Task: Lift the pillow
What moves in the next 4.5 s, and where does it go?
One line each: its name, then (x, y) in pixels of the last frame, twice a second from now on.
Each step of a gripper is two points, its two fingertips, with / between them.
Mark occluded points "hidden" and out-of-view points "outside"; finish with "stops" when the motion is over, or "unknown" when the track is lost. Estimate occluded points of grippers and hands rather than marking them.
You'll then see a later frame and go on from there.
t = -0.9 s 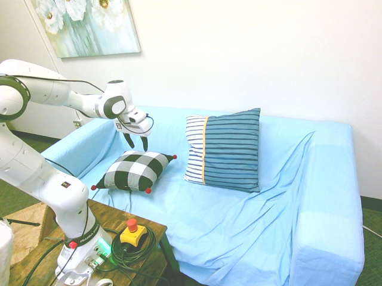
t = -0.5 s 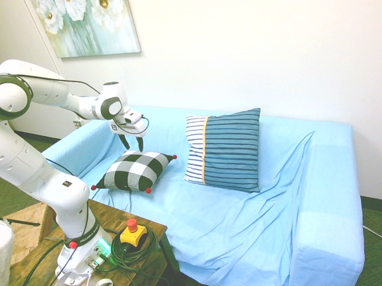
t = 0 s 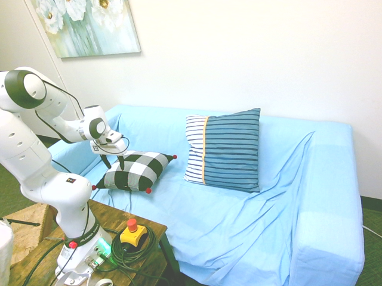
black and white checkered pillow: (135, 171) (135, 171) (135, 171) (136, 169) (139, 160) (145, 149) (151, 142) stops
gripper: (123, 169)/(111, 167) (116, 189)/(104, 187) (123, 199)/(112, 197) (131, 192)/(120, 190) (135, 172)/(125, 171) (143, 148)/(133, 146) (152, 134)/(142, 132) (154, 129)/(144, 127) (153, 126)/(143, 125) (151, 125)/(141, 124)

